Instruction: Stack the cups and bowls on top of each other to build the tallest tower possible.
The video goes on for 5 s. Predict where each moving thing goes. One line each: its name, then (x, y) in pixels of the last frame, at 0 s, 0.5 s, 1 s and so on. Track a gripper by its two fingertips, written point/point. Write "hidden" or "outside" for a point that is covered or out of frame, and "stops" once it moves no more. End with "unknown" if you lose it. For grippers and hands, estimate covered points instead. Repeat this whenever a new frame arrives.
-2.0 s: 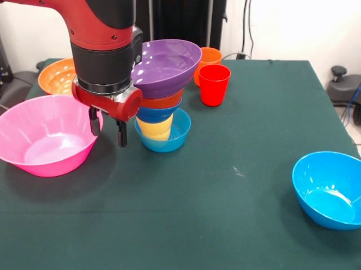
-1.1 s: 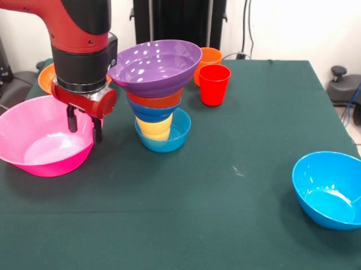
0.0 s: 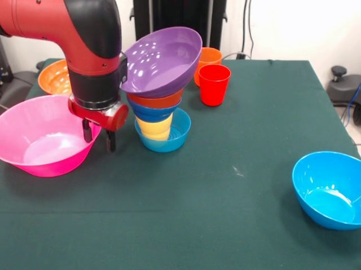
large pink bowl: (48, 135) (48, 134) (45, 133) (40, 133) (37, 132) (44, 107) (40, 74) (48, 60) (49, 43) (63, 34) (87, 37)
gripper: (110, 151)/(93, 144) (109, 153)/(93, 146) (105, 152)/(92, 146) (85, 145)/(83, 144) (78, 140)/(78, 140) (83, 110)/(83, 110) (82, 78)/(82, 78) (85, 68)/(85, 68) (91, 49)/(91, 49) (110, 39)/(110, 39) (138, 41)/(138, 41)

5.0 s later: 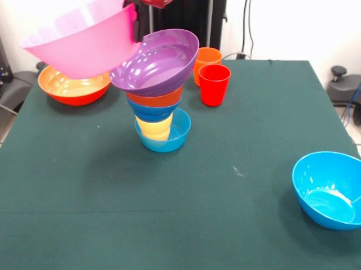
large pink bowl: (83, 37) (114, 43) (137, 53) (150, 55) (161, 55) (172, 53) (169, 49) (157, 46) (149, 38) (147, 34) (143, 34)
gripper: (134, 41)/(134, 41) (161, 44)/(161, 44) (186, 56)/(186, 56) (202, 59)/(202, 59) (213, 59)/(213, 59) (225, 55)/(225, 55) (223, 51)/(223, 51) (212, 50)/(212, 50) (198, 42)/(198, 42) (196, 36)/(196, 36) (193, 36)/(193, 36)

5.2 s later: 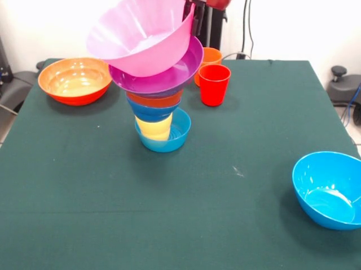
large pink bowl: (142, 34) (142, 32) (144, 27) (150, 27) (148, 29) (144, 33) (142, 39) (142, 43) (144, 43) (145, 45) (141, 48)
purple bowl: (156, 64) (155, 58) (151, 50) (159, 47) (159, 49) (149, 53) (147, 57) (146, 60) (149, 60) (149, 62) (147, 65)
small red-orange bowl: (155, 92) (153, 84) (151, 74) (157, 71) (157, 73) (150, 75) (150, 79) (150, 82) (152, 82) (152, 84) (151, 87)
small dark blue bowl: (154, 106) (153, 100) (151, 92) (155, 89) (155, 91) (152, 93) (152, 96) (152, 99) (153, 99) (153, 101) (152, 103)
yellow cup: (155, 124) (153, 122) (153, 118) (155, 117) (156, 118) (155, 119) (156, 121) stops
gripper: (191, 35)/(191, 35) (189, 37)/(189, 37) (186, 39)/(186, 39) (191, 39)/(191, 39) (190, 40)/(190, 40) (187, 43)/(187, 43) (186, 50)/(186, 50) (186, 54)/(186, 54) (188, 54)/(188, 54) (190, 57)/(190, 57) (184, 63)/(184, 63)

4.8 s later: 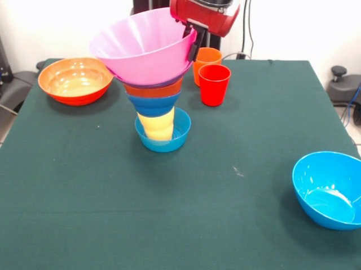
large pink bowl: (144, 46) (137, 50) (141, 49) (141, 49) (143, 49) (148, 48) (161, 42) (173, 41) (177, 41) stops
purple bowl: (149, 63) (145, 68) (148, 67) (149, 66) (149, 66) (152, 64) (164, 58) (175, 58) (177, 58) stops
small red-orange bowl: (153, 85) (149, 89) (151, 89) (152, 88) (152, 88) (154, 87) (161, 81) (167, 80) stops
small dark blue bowl: (154, 101) (151, 104) (152, 104) (153, 103) (153, 103) (155, 103) (160, 96) (163, 94) stops
gripper: (187, 61)/(187, 61) (183, 64)/(183, 64) (184, 64)/(184, 64) (185, 63)/(185, 63) (186, 62)/(186, 62) (195, 65)/(174, 56) (191, 64)/(170, 54) stops

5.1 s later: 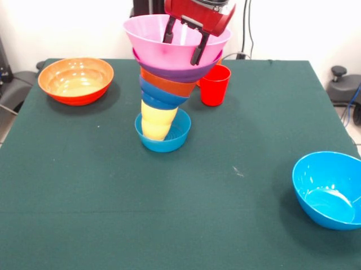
large pink bowl: (177, 41) (173, 41) (124, 51) (116, 51) (118, 50) (117, 68) (113, 88) (119, 64) (140, 32) (155, 54) (166, 60)
purple bowl: (178, 58) (174, 57) (131, 68) (124, 68) (126, 67) (126, 87) (126, 110) (127, 91) (136, 68) (152, 80) (165, 81)
small red-orange bowl: (169, 80) (166, 80) (140, 91) (137, 91) (139, 90) (141, 100) (141, 112) (142, 104) (146, 92) (157, 101) (165, 102)
small dark blue bowl: (165, 94) (162, 93) (145, 103) (142, 103) (144, 103) (146, 109) (147, 115) (148, 108) (151, 99) (160, 106) (166, 106)
yellow cup: (158, 119) (157, 119) (151, 121) (150, 121) (151, 121) (153, 121) (159, 120) (164, 114) (167, 110) (170, 112) (171, 112)
small turquoise bowl: (163, 129) (163, 129) (163, 129) (163, 129) (163, 129) (162, 128) (162, 126) (162, 123) (163, 119) (166, 122) (169, 123)
gripper: (191, 64)/(170, 54) (185, 64)/(164, 54) (173, 59)/(173, 59) (166, 63)/(166, 63) (166, 63)/(166, 63) (165, 80)/(165, 80) (168, 99)/(168, 99) (163, 80)/(163, 80) (185, 36)/(185, 36) (203, 60)/(203, 60) (220, 68)/(220, 68)

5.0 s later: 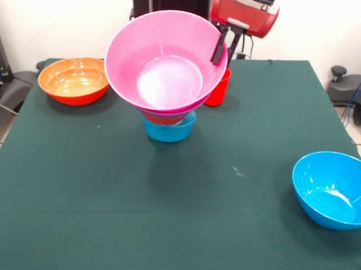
large pink bowl: (166, 60) (165, 42) (162, 41) (162, 52) (161, 56) (158, 52) (154, 44) (155, 43) (155, 44) (159, 36) (163, 30)
purple bowl: (165, 81) (163, 65) (162, 65) (163, 70) (163, 72) (160, 68) (157, 62) (157, 60) (158, 61) (162, 52) (164, 46)
small red-orange bowl: (165, 102) (163, 92) (163, 91) (164, 97) (164, 98) (162, 95) (160, 90) (160, 87) (161, 88) (164, 80) (166, 73)
small dark blue bowl: (166, 106) (165, 99) (164, 98) (165, 102) (165, 103) (164, 101) (162, 97) (163, 95) (163, 95) (166, 88) (169, 83)
yellow cup: (171, 112) (171, 108) (170, 107) (171, 109) (171, 110) (171, 108) (170, 106) (170, 104) (171, 104) (174, 100) (177, 96)
small turquoise bowl: (169, 123) (169, 118) (169, 117) (169, 119) (170, 120) (169, 118) (168, 116) (169, 114) (170, 114) (172, 109) (174, 106)
gripper: (220, 65)/(220, 65) (218, 46)/(218, 46) (213, 44)/(213, 44) (214, 58)/(214, 58) (214, 60)/(214, 60) (213, 57)/(213, 57) (206, 47)/(206, 47) (206, 45)/(206, 45) (206, 45)/(206, 45) (208, 38)/(208, 38) (212, 32)/(212, 32)

